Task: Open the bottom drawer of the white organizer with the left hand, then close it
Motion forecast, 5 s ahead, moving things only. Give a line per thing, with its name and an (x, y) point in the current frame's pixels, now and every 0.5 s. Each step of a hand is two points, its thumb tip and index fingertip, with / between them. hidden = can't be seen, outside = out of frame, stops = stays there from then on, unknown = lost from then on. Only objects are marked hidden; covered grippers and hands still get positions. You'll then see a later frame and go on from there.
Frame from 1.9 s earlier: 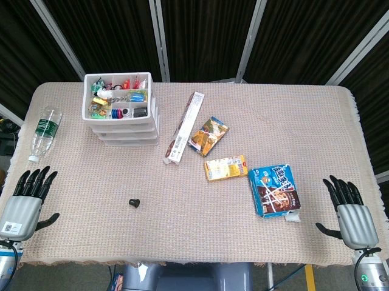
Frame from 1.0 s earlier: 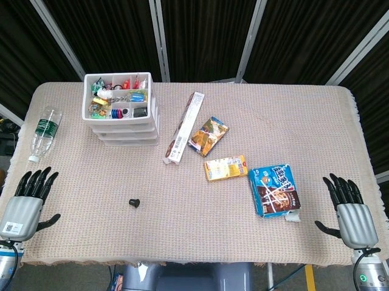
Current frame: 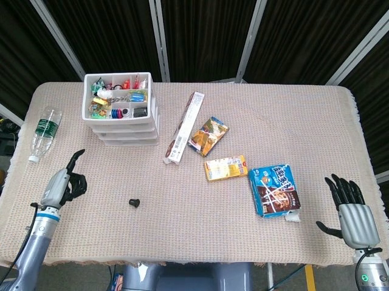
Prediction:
clear plastic drawer: (130, 129) (130, 129) (130, 129) (130, 129) (130, 129) (130, 129) (130, 129) (130, 129) (129, 131) (128, 136) (127, 139)
small blue and red trinket: hidden hidden hidden hidden hidden hidden hidden hidden (114, 137) (114, 145) (114, 151)
left robot hand: (74, 175)/(84, 150) (101, 168)/(107, 147) (119, 162)/(123, 144) (123, 159)/(126, 141) (125, 155)/(128, 139) (127, 154)/(130, 138) (130, 152)/(133, 138) (132, 151)/(135, 137) (133, 154)/(137, 141) (127, 165)/(136, 155) (115, 176)/(126, 161)

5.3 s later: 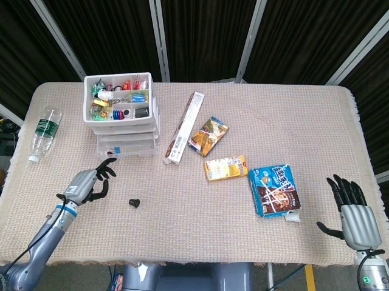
clear plastic drawer: (127, 139) (127, 139) (127, 139) (127, 141) (128, 147) (129, 150) stops
small blue and red trinket: (114, 151) (114, 151) (114, 151) (115, 153) (117, 161) stops
left robot hand: (106, 180)/(116, 159) (106, 169)/(115, 144) (109, 167)/(115, 150) (112, 169)/(117, 155) (114, 175)/(121, 162) (114, 178)/(122, 164) (114, 183)/(122, 147) (116, 206)/(131, 178) (121, 217)/(136, 194) (125, 212)/(138, 192) (129, 208)/(139, 191)

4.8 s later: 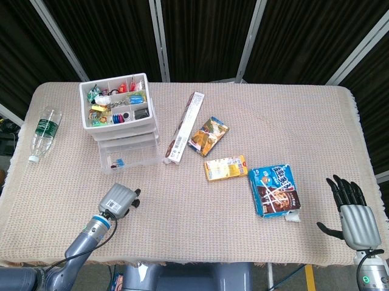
small black rubber cap: (134, 203) (135, 203) (136, 203) (140, 199) (141, 176) (126, 150) (132, 159) (132, 158) (132, 159) (132, 158) (130, 155)
left robot hand: (129, 209)/(139, 192) (131, 207)/(139, 192) (134, 206)/(141, 193) (137, 202)/(144, 190) (137, 181)/(143, 167) (123, 155)/(128, 139) (124, 163)/(132, 138) (116, 168)/(124, 159) (121, 177)/(128, 168) (123, 178)/(131, 170) (121, 172)/(128, 164)

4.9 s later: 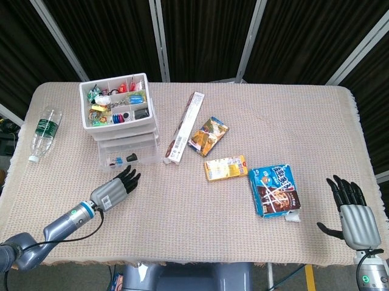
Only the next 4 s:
clear plastic drawer: (128, 149) (123, 141) (122, 134) (121, 130) stops
small black rubber cap: (131, 158) (125, 145) (123, 139) (123, 138) hidden hidden hidden hidden hidden
small blue and red trinket: (117, 162) (111, 152) (109, 143) (108, 139) hidden hidden hidden hidden hidden
left robot hand: (122, 174)/(130, 165) (115, 165)/(122, 156) (111, 158)/(116, 149) (109, 154)/(114, 144) (107, 150)/(110, 140) (111, 150)/(115, 140) (113, 149)/(118, 139) (110, 160)/(116, 144) (92, 190)/(105, 153)

